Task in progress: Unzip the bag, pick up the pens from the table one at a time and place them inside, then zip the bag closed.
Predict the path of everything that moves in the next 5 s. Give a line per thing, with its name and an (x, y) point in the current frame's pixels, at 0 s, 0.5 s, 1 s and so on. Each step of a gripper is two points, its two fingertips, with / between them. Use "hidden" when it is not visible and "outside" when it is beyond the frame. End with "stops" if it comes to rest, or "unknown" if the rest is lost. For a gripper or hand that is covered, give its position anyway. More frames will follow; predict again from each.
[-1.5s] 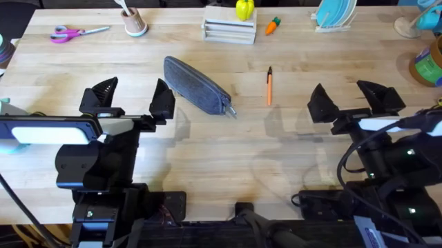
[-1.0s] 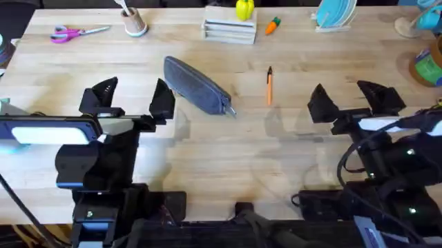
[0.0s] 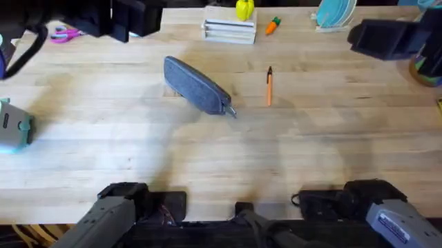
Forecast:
robot's left gripper: outside/(151, 2) outside/(166, 19) (145, 22)/(163, 60) (160, 35)/(158, 73) (169, 41)/(170, 74) (176, 47)/(177, 79) (176, 47)/(177, 78) (175, 51)/(176, 81) (178, 59)/(177, 81) (175, 70)/(175, 71) (175, 71)/(175, 71)
robot's right gripper: (355, 31)/(400, 31) (358, 23)/(405, 23) (364, 25)/(417, 18) (363, 25)/(418, 18) (364, 24)/(416, 20) (364, 24)/(416, 20) (364, 24)/(416, 20) (364, 24)/(416, 20) (364, 24)/(416, 20) (360, 30)/(410, 28) (293, 66)/(325, 63)

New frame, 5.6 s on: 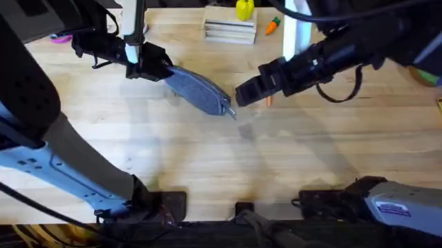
robot's right gripper: (240, 100)/(266, 92) (220, 106)/(245, 99) (208, 113)/(232, 105) (210, 107)/(225, 102) (218, 104)/(218, 104) (219, 105)/(219, 105) (217, 92)/(217, 92) (210, 81)/(210, 81) (196, 73)/(196, 73) (171, 61)/(171, 61) (158, 60)/(161, 59)

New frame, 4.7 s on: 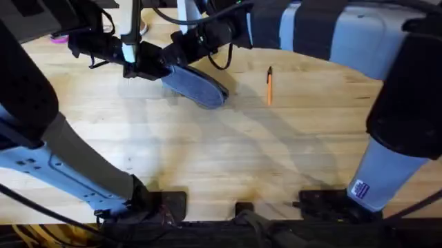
robot's left gripper: (173, 69)/(173, 70) (173, 70)/(173, 70) (173, 70)/(173, 70) (176, 55)/(175, 85) (162, 54)/(163, 85) (148, 38)/(149, 72) (141, 35)/(143, 70) stops
robot's right gripper: (165, 60)/(165, 60) (148, 49)/(171, 42) (196, 28)/(221, 11) (210, 19)/outside (197, 46)/(220, 24) (195, 68)/(195, 68) (193, 72)/(194, 72) (193, 76)/(193, 76) (184, 91)/(196, 78) (182, 96)/(200, 75) (208, 66)/(232, 41)

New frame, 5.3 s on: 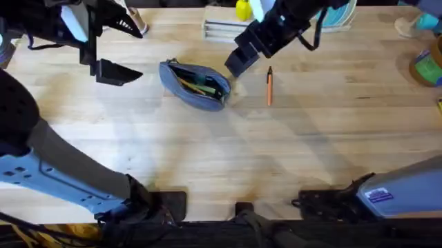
orange pen with black cap: (269, 86) (269, 86) (269, 86) (272, 86) (272, 76) (241, 61) (203, 68) (197, 86) (199, 86) stops
robot's right gripper: (238, 69)/(265, 48) (258, 84)/(285, 73) (258, 84)/(287, 85) (277, 86)/(278, 86) (277, 88)/(278, 88) (238, 62)/(238, 62) (200, 73)/(200, 73) (198, 85)/(198, 85) (191, 95)/(201, 72) (179, 74)/(203, 56) (172, 53)/(202, 54)

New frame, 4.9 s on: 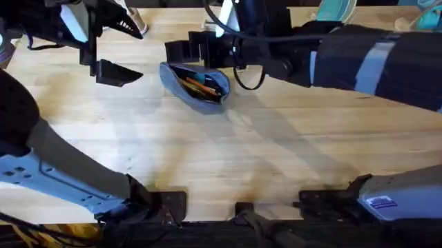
robot's left gripper: (142, 37)/(144, 71) (143, 39)/(145, 72) (147, 46)/(148, 77) (147, 47)/(148, 77) (147, 47)/(148, 77) (147, 47)/(148, 77) (150, 47)/(150, 77) (169, 54)/(167, 81) (171, 60)/(170, 78) (171, 69)/(171, 69) (176, 68)/(176, 68)
robot's right gripper: (172, 54)/(202, 54) (163, 45)/(194, 48) (162, 57)/(189, 59) (154, 56)/(177, 59) (162, 56)/(172, 58) (167, 56)/(168, 56) (167, 53)/(167, 53) (166, 52)/(166, 52) (166, 53)/(166, 53) (168, 57)/(168, 57) (211, 58)/(211, 58)

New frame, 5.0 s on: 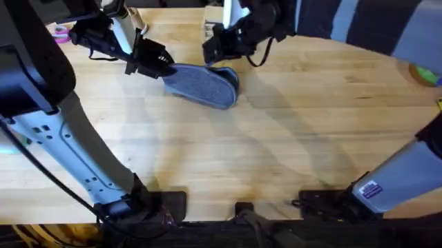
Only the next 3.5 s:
robot's left gripper: (176, 68)/(176, 68) (180, 67)/(180, 67) (172, 69)/(172, 69) (171, 69)/(171, 69) (171, 70)/(171, 70) (172, 55)/(170, 82) (162, 45)/(161, 75) (151, 33)/(157, 71)
robot's right gripper: (211, 58)/(211, 58) (245, 61)/(245, 61) (284, 64)/(285, 64) (285, 67)/(285, 67) (290, 40)/(326, 45) (293, 40)/(330, 44) (297, 38)/(335, 39) (307, 33)/(348, 31)

